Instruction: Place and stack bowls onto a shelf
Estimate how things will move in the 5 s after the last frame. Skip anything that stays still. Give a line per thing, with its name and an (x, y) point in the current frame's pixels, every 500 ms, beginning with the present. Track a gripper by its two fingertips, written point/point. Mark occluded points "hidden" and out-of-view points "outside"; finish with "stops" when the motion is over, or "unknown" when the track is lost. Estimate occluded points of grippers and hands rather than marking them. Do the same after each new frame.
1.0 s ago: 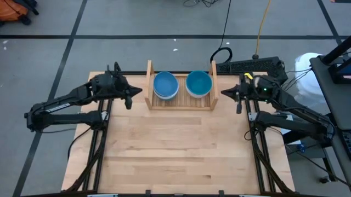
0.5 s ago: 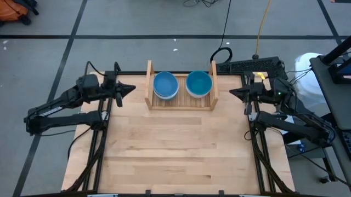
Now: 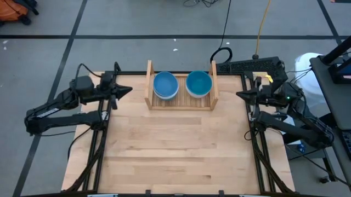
robot's left gripper: (133, 88)/(133, 88) (119, 91)/(119, 92) (103, 95)/(103, 96) (111, 96)/(111, 97) (124, 99)/(124, 100) (133, 102)/(133, 103) (136, 104)/(136, 104) (138, 105)/(138, 106) (140, 108)/(140, 108) stops
robot's right gripper: (236, 93)/(236, 93) (245, 94)/(245, 94) (251, 91)/(251, 91) (250, 93)/(250, 93) (237, 95)/(237, 95) (228, 98)/(228, 98) (225, 99)/(225, 99) (222, 101)/(222, 101) (220, 104)/(220, 104) stops

